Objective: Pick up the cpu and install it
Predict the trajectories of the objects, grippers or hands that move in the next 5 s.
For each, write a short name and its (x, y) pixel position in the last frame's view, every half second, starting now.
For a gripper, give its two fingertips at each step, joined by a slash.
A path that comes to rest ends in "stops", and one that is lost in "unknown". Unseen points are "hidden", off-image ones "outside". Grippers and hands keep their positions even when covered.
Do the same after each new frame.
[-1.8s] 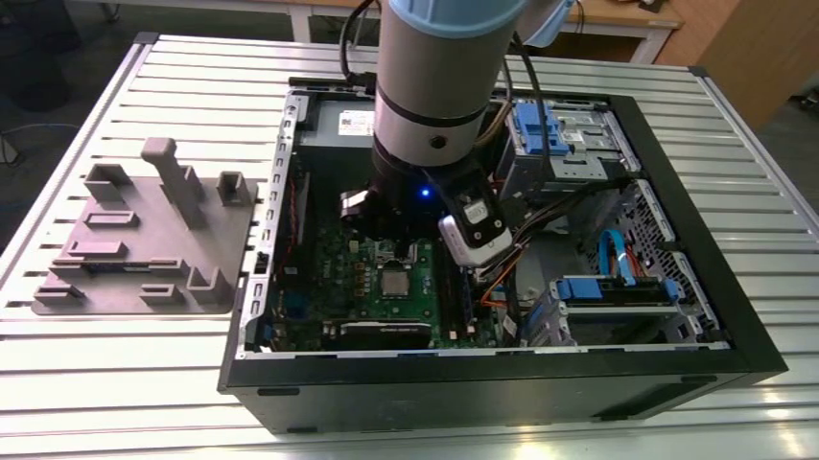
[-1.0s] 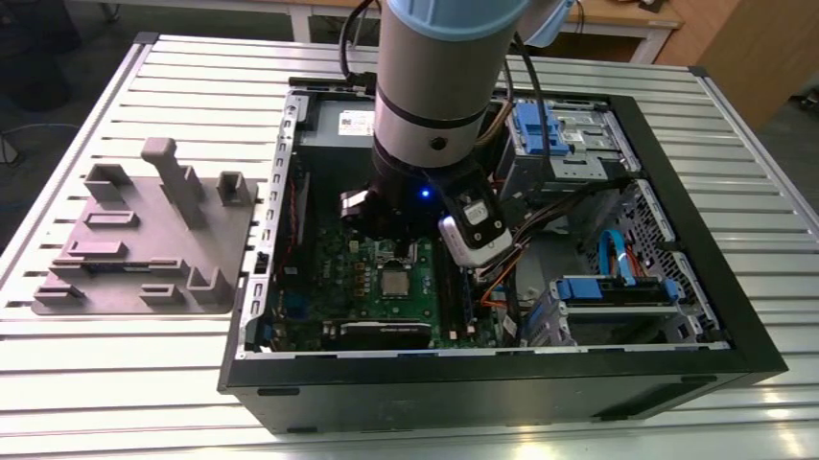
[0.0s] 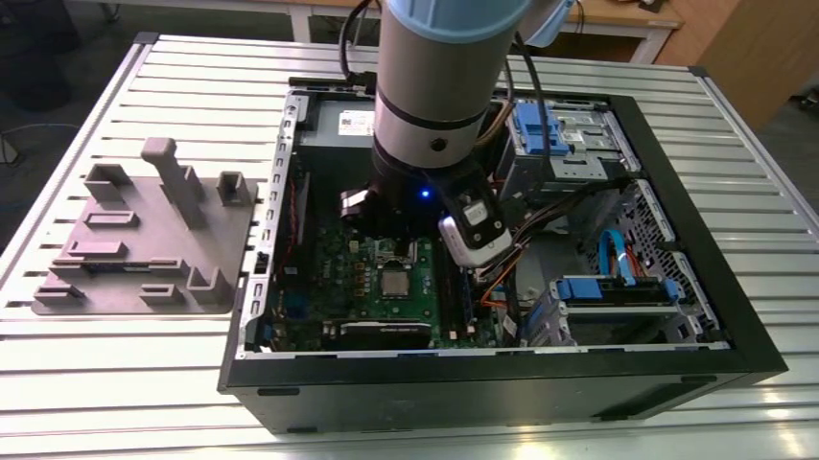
gripper: (404, 253)/(404, 253) (404, 244)/(403, 244) (401, 245)/(401, 245) (400, 249)/(399, 249) (399, 250)/(398, 250) (409, 249)/(409, 249) (422, 244)/(422, 244) stops

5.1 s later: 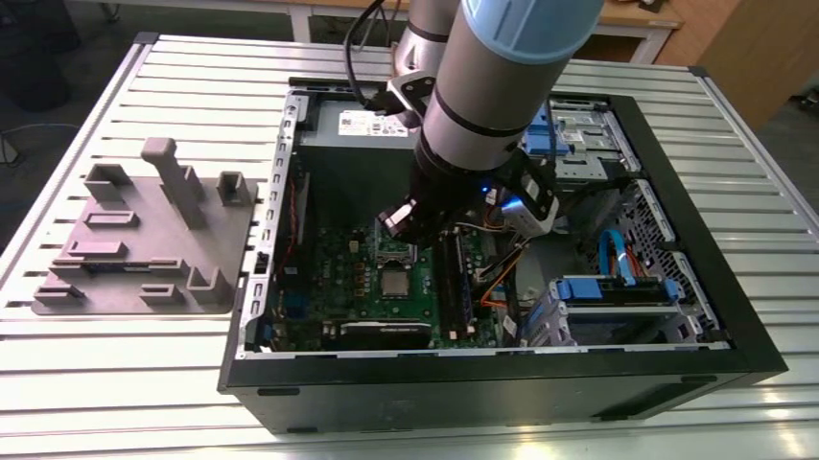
gripper: (424, 247)/(424, 247) (424, 247)/(424, 247) (424, 247)/(424, 248) (423, 249)/(423, 249) (426, 245)/(426, 245) (428, 236)/(428, 236) stops

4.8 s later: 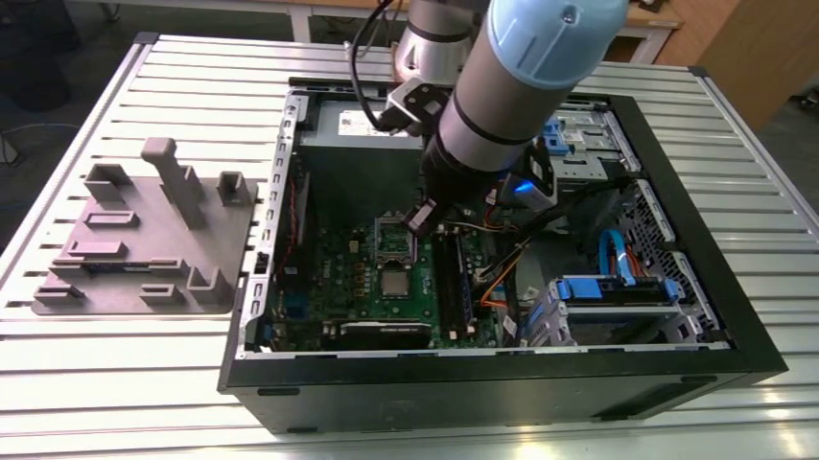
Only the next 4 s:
gripper: (429, 231)/(428, 232) (431, 231)/(431, 231) (433, 223)/(432, 223) (433, 216)/(432, 216) (432, 219)/(432, 219) stops

